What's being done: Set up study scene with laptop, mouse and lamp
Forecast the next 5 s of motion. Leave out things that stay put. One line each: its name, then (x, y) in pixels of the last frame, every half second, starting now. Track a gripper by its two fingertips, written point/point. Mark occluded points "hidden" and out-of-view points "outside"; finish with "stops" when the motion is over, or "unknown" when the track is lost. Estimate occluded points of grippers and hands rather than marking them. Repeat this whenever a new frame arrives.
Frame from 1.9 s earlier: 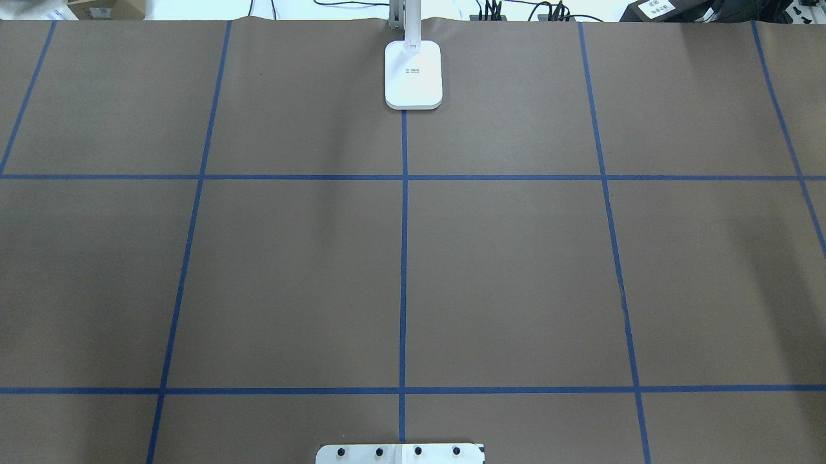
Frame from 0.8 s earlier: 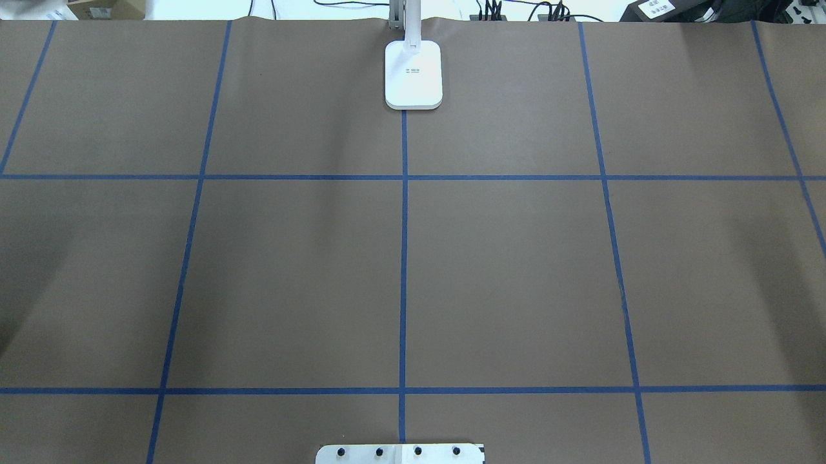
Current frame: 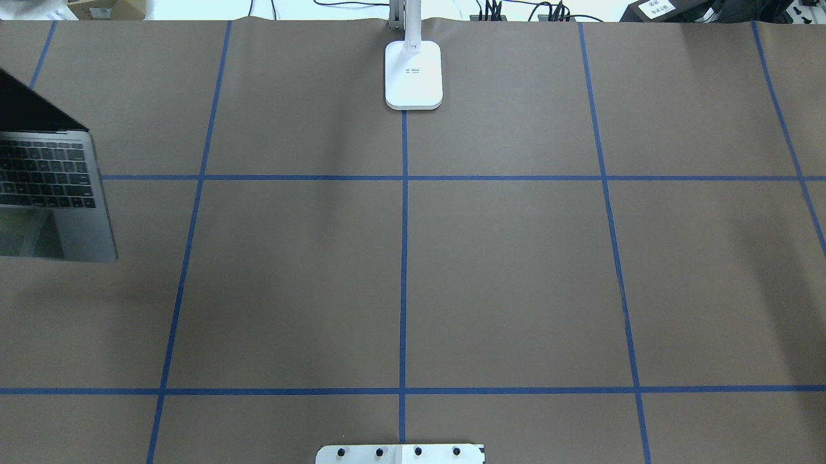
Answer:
open grey laptop: (13, 152) (121, 140) (204, 145) (274, 152) (304, 158) (315, 160) stops
robot's left gripper: outside (41, 38)/(43, 35) (169, 52)/(170, 50) (261, 60)/(262, 58) (300, 68)/(300, 66) (316, 71)/(316, 70) (315, 75)/(316, 70) (312, 82)/(314, 50) (251, 86)/(265, 34) (122, 115)/(155, 60) (8, 133)/(53, 92)

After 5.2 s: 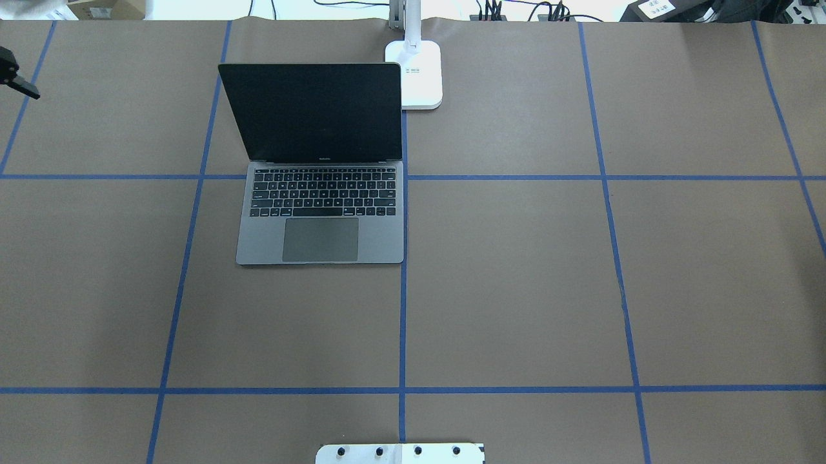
robot's left gripper: outside/(10, 108) outside outside outside outside outside outside outside outside stops

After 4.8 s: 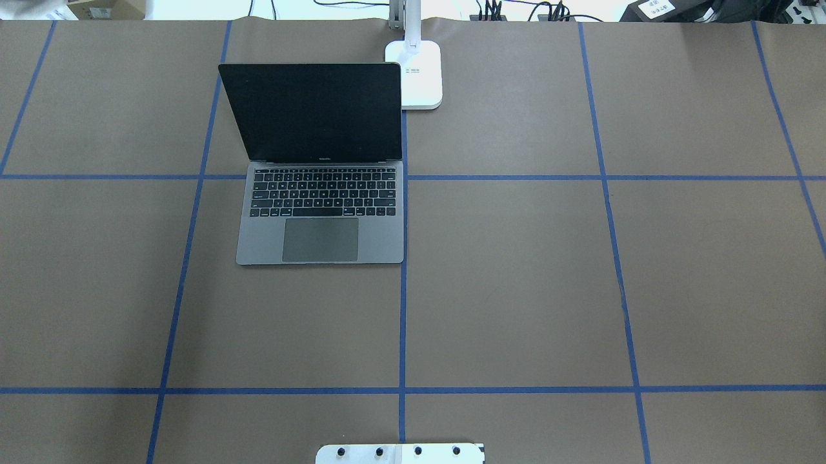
black mouse pad: hidden hidden hidden hidden hidden hidden (818, 357) (746, 264) (648, 220) (555, 219) (494, 238)
robot's right gripper: outside outside outside outside outside outside outside (793, 228)/(793, 228) (692, 188)/(692, 189) (579, 194)/(579, 195) (522, 228)/(522, 229)

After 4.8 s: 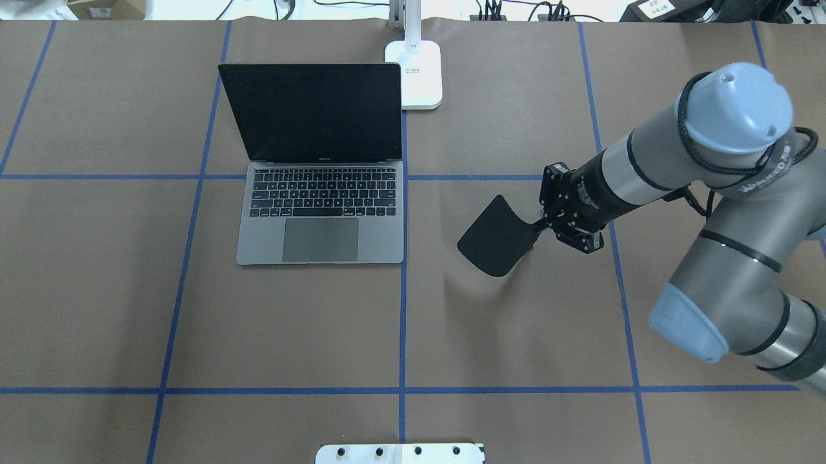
black mouse pad: (498, 237) (485, 241) (476, 217) (468, 191) (468, 184) stops
robot's right gripper: (540, 223)/(540, 223) (494, 210)/(494, 211) (481, 170)/(481, 170) (463, 153)/(464, 153) (462, 151)/(462, 151) (468, 149)/(468, 149) (462, 132)/(472, 158) (493, 123)/(521, 160) (570, 132)/(613, 157) (686, 148)/(736, 159) (775, 167)/outside

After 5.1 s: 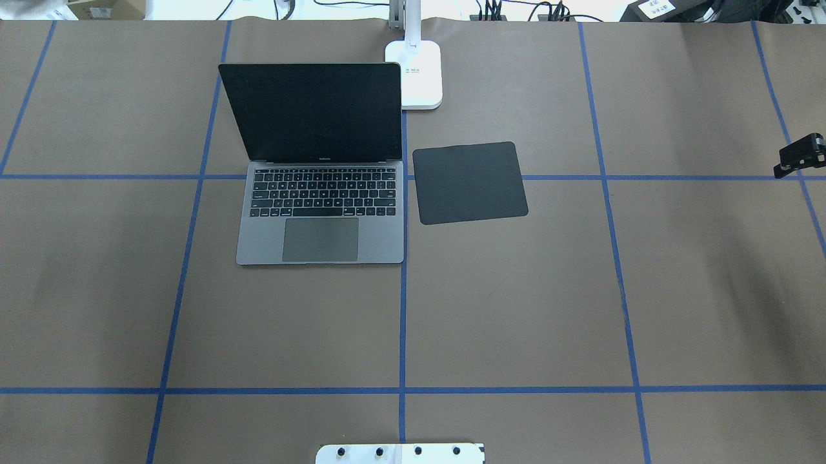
white computer mouse: hidden hidden hidden hidden hidden hidden hidden hidden hidden (50, 416) (119, 370)
robot's left gripper: outside outside outside outside outside outside outside outside outside (55, 425)/(83, 424) (141, 360)/(171, 359)
robot's right gripper: (785, 170)/outside (813, 180)/outside (819, 182)/outside (819, 182)/outside (818, 179)/outside (816, 177)/outside (816, 176)/outside (817, 177)/outside outside outside outside

